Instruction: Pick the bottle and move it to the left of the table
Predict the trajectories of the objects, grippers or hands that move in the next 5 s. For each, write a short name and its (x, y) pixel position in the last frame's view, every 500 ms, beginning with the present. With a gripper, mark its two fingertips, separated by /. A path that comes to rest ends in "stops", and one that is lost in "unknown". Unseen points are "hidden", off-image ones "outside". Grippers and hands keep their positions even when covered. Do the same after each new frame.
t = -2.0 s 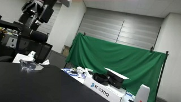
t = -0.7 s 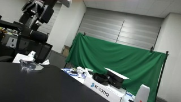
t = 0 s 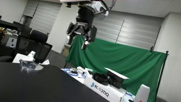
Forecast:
gripper: (84, 50)/(70, 45) (111, 59)/(97, 54) (113, 60)/(99, 56) (119, 67)/(106, 62) (132, 79)/(118, 73) (134, 95)/(120, 88) (128, 101)/(115, 93) outside/(116, 98) outside/(113, 101) outside (121, 97)/(115, 94)

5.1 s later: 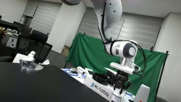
white pill bottle: (116, 98) (107, 85) (91, 88) (71, 95) (46, 101) (49, 101) (49, 101) (51, 101) hidden hidden hidden
gripper: (121, 94)/(115, 91) (113, 81)/(107, 78) (98, 83)/(92, 79) (81, 90)/(74, 86) outside/(49, 96) outside/(52, 100) outside/(51, 99) outside/(54, 99) outside outside outside

